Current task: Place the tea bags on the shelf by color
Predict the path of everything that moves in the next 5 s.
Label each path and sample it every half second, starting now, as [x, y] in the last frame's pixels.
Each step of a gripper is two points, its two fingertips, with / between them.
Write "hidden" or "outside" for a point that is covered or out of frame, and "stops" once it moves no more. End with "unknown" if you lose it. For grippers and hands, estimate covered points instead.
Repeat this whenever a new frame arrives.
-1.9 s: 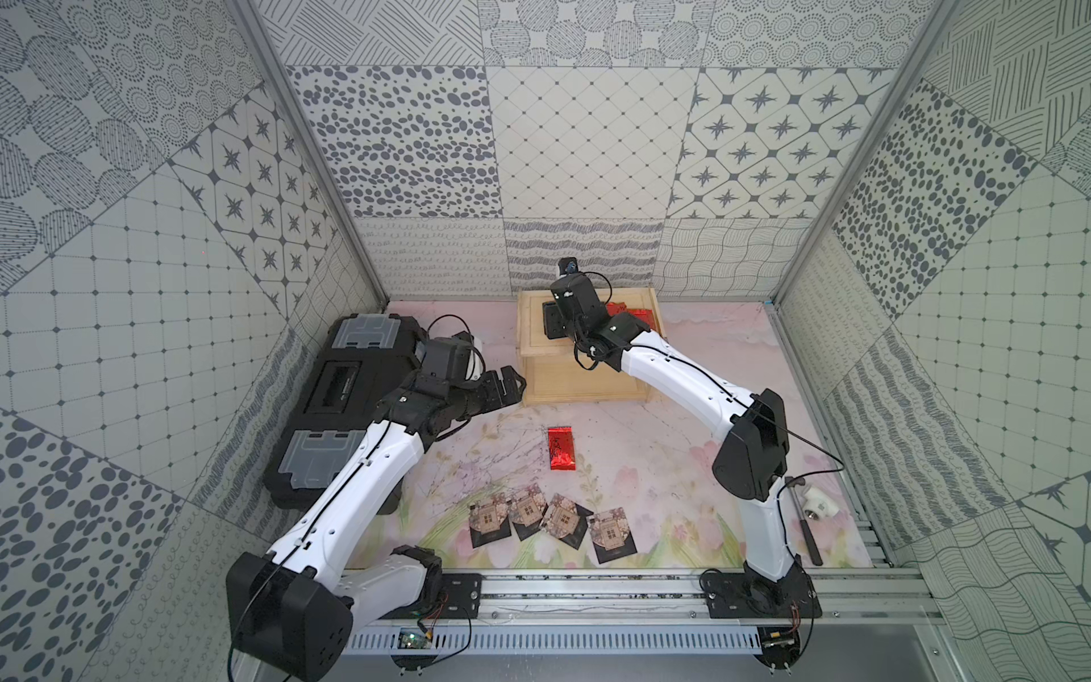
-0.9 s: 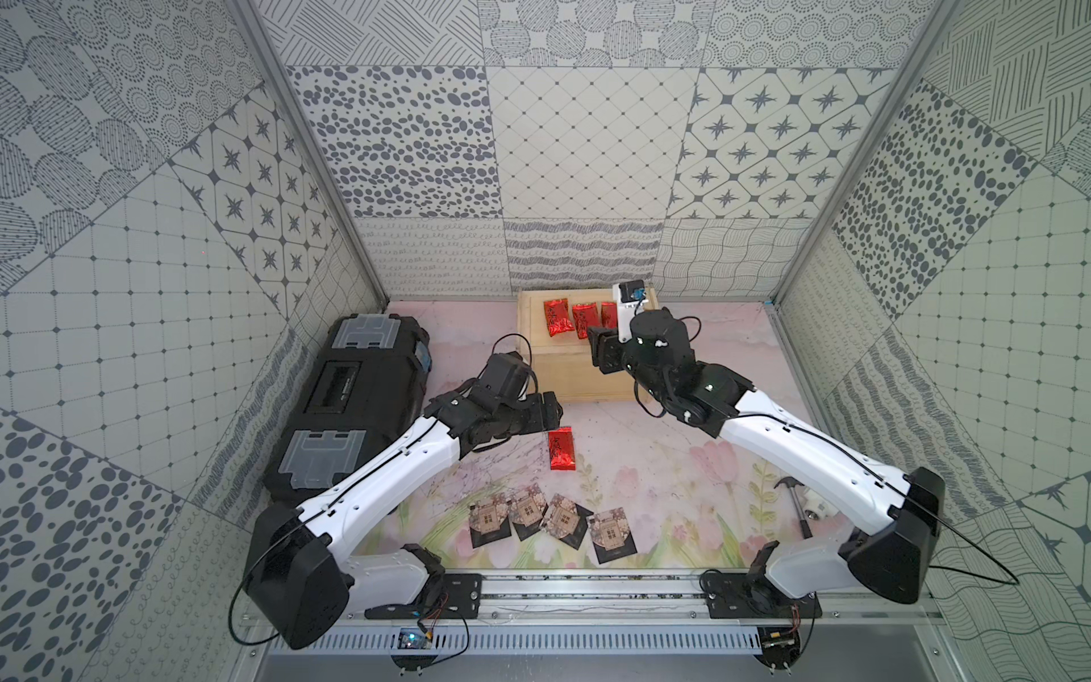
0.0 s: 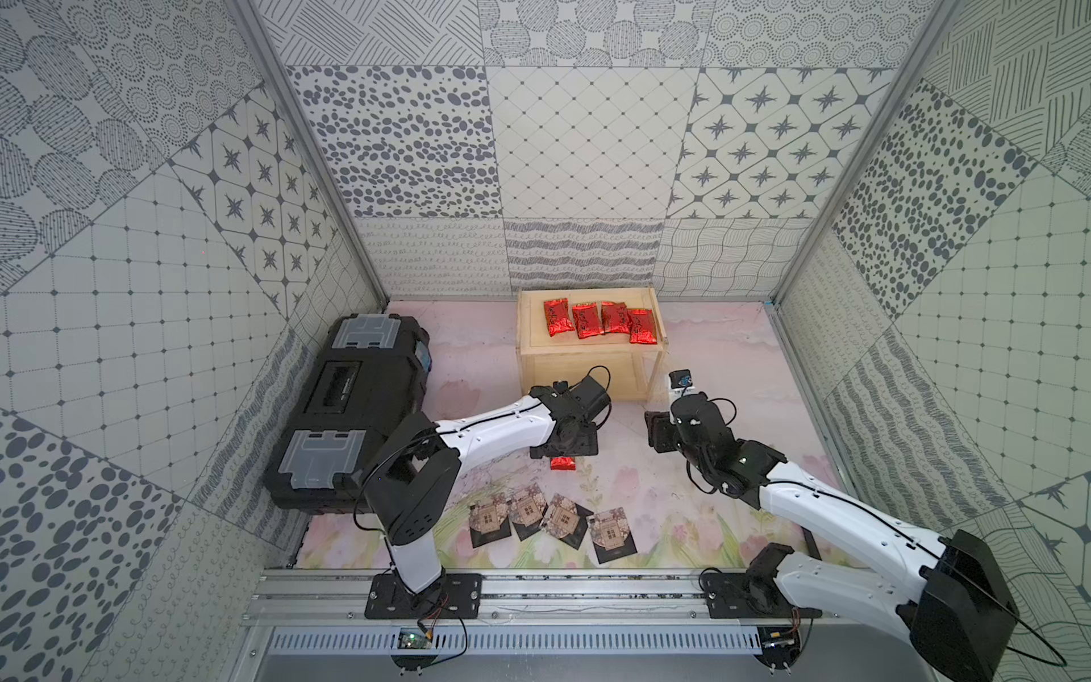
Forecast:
red tea bag: [561, 448] [561, 448] [561, 448] [561, 447] [557, 447] [554, 432] [545, 369] [538, 321] stops
robot's left gripper: [550, 447]/[589, 444] [551, 450]/[581, 448] [550, 451]/[576, 449] [552, 446]/[576, 443] [550, 444]/[572, 442] [551, 431]/[574, 428] [537, 353]/[560, 349] [531, 312]/[553, 309] [532, 313]/[553, 311] [525, 313]/[548, 311] [522, 314]/[551, 310]

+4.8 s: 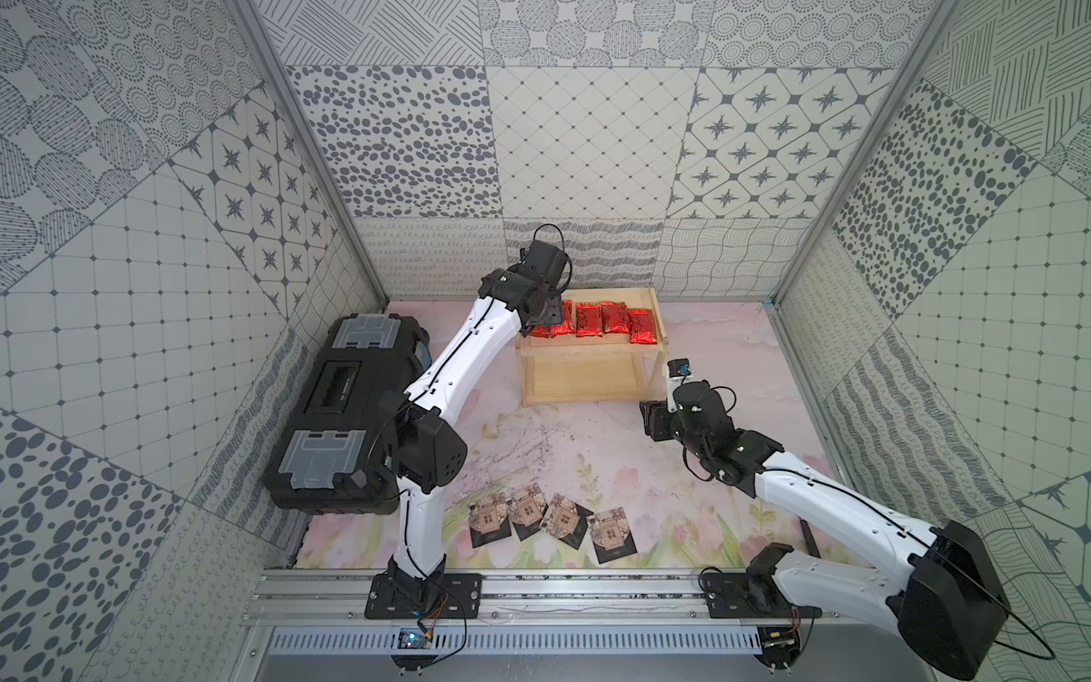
black and beige tea bag: [612, 535] [612, 535] [612, 535] [610, 534] [606, 505] [610, 479] stops
robot's left gripper: [522, 315]/[551, 312] [520, 310]/[549, 306] [516, 380]/[546, 377] [521, 425]/[549, 420] [530, 433]/[556, 428] [560, 455]/[580, 454] [601, 463]/[613, 464] stops
robot's right gripper: [642, 404]/[667, 401] [639, 406]/[664, 402] [606, 489]/[626, 475] [616, 531]/[623, 525] [609, 505]/[616, 502] [614, 471]/[624, 468] [633, 468]/[643, 468] [630, 471]/[639, 472] [625, 474]/[634, 476] stops

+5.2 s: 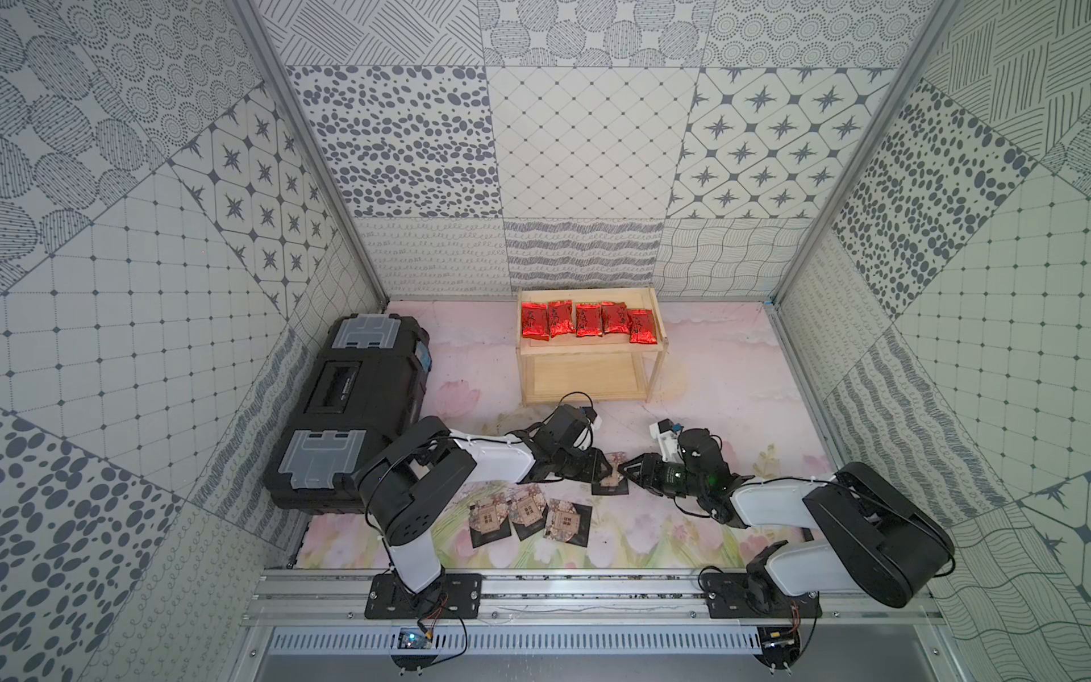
black and beige tea bag: [609, 474] [609, 474] [609, 474] [613, 471] [616, 469] [620, 467] [624, 464] [615, 455] [604, 448] [593, 443] [591, 444]
robot's left gripper: [601, 467]/[611, 469] [601, 466]/[611, 468] [598, 465]/[608, 467] [591, 457]/[610, 458] [591, 442]/[615, 444] [583, 437]/[608, 438] [574, 439]/[601, 439] [563, 434]/[588, 430] [572, 439]/[591, 433] [586, 433]/[590, 432] [586, 432]/[587, 432]
robot's right gripper: [619, 469]/[626, 474] [619, 471]/[621, 472] [622, 471]/[623, 472] [626, 471]/[626, 471] [630, 468]/[630, 469] [633, 467]/[634, 467] [634, 464]/[635, 464] [632, 454]/[632, 454] [613, 440]/[613, 440] [605, 441]/[605, 441] [602, 440]/[603, 440]

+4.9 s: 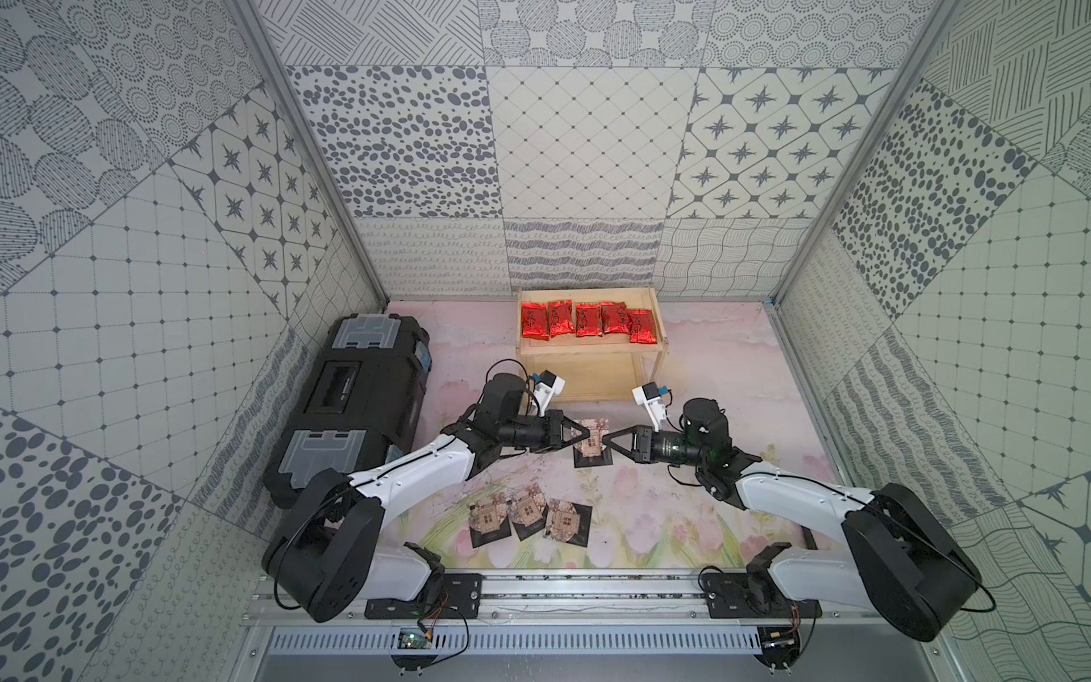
black and beige tea bag: [592, 443] [588, 448] [588, 423] [590, 403] [592, 396] [595, 392] [616, 387] [626, 374] [634, 366] stops
robot's left gripper: [587, 433]/[588, 433] [582, 439]/[583, 439] [580, 417]/[581, 416] [582, 394]/[582, 394] [583, 390]/[583, 390] [577, 394]/[584, 383] [554, 397]/[572, 385] [541, 410]/[561, 398] [536, 415]/[557, 405] stops
robot's right gripper: [603, 441]/[603, 441] [604, 426]/[610, 430] [617, 416]/[622, 426] [606, 413]/[609, 426] [600, 407]/[600, 409] [603, 403]/[603, 403] [623, 395]/[624, 395] [630, 380]/[630, 381] [637, 373]/[638, 373] [640, 364]/[641, 365] [639, 373]/[639, 374]

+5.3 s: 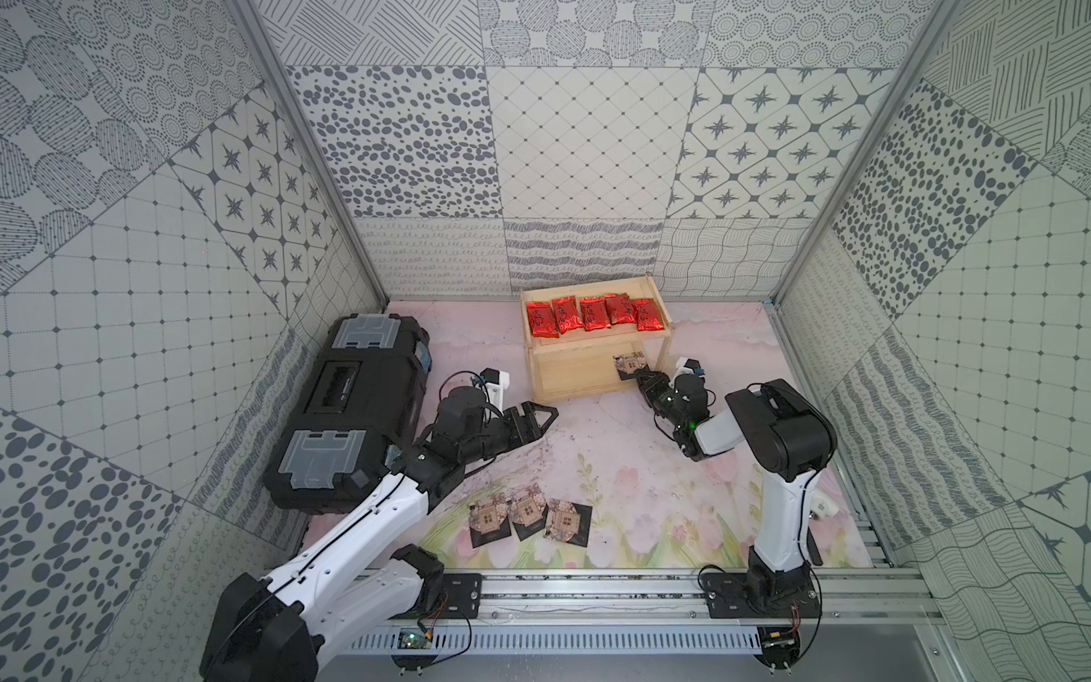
black and beige tea bag: [568, 523] [568, 523] [568, 523] [568, 523] [569, 525] [581, 504] [593, 483] [599, 474] [600, 475] [602, 474] [599, 458]
robot's left gripper: [533, 420]/[556, 411] [533, 420]/[555, 411] [526, 431]/[549, 421] [518, 444]/[542, 431] [518, 448]/[542, 435] [519, 451]/[543, 438] [528, 455]/[552, 443] [573, 465]/[593, 463] [588, 470]/[606, 469] stops
robot's right gripper: [638, 370]/[641, 376] [640, 371]/[645, 381] [595, 416]/[612, 418] [570, 541]/[588, 512] [556, 533]/[573, 506] [567, 507]/[585, 486] [591, 463]/[614, 455] [621, 455]/[639, 458] [627, 469]/[640, 474] [619, 470]/[629, 475] [611, 471]/[615, 474]

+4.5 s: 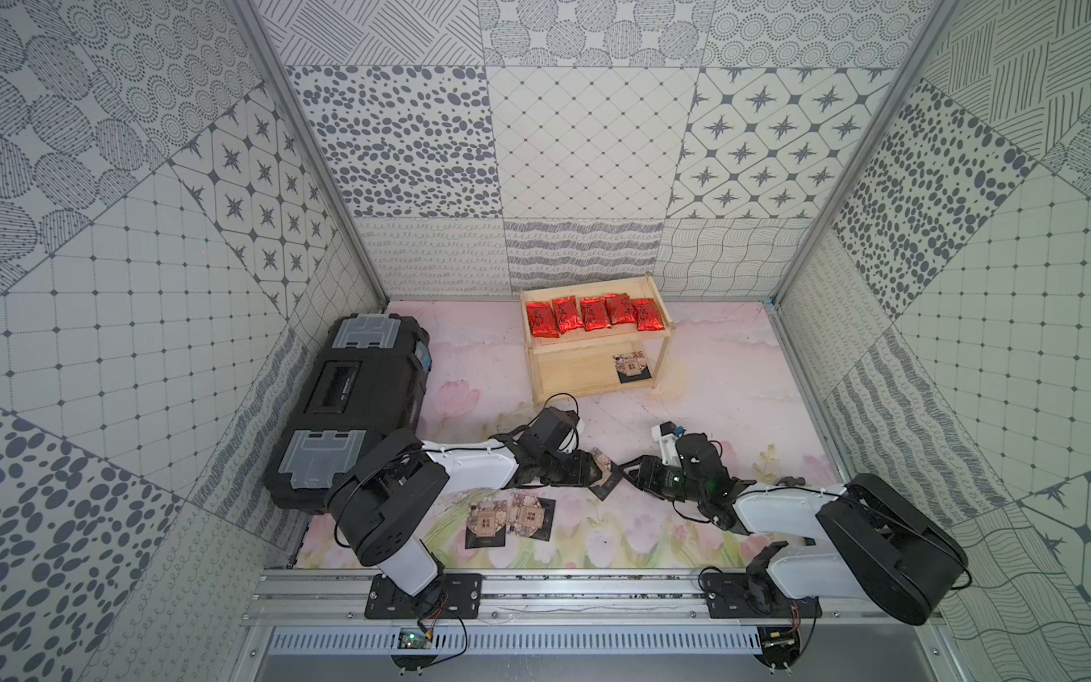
black and beige tea bag: [602, 474] [599, 458] [597, 441] [590, 438] [583, 437] [577, 435] [576, 429] [575, 417] [578, 413] [594, 397] [603, 374]
robot's left gripper: [584, 472]/[602, 473] [585, 471]/[602, 472] [563, 431]/[587, 428] [558, 433]/[576, 426] [564, 433]/[572, 429] [567, 431]/[567, 431] [562, 430]/[563, 429] [560, 416]/[561, 416] [559, 416]/[560, 415] [545, 405]/[561, 399] [538, 421]/[555, 416]
robot's right gripper: [619, 470]/[629, 475] [611, 471]/[615, 474] [612, 449]/[613, 449] [597, 429]/[597, 429] [594, 435]/[594, 435] [591, 437]/[591, 437] [588, 419]/[592, 425] [588, 417]/[588, 423] [587, 419]/[587, 419] [610, 397]/[611, 398] [610, 379]/[610, 379]

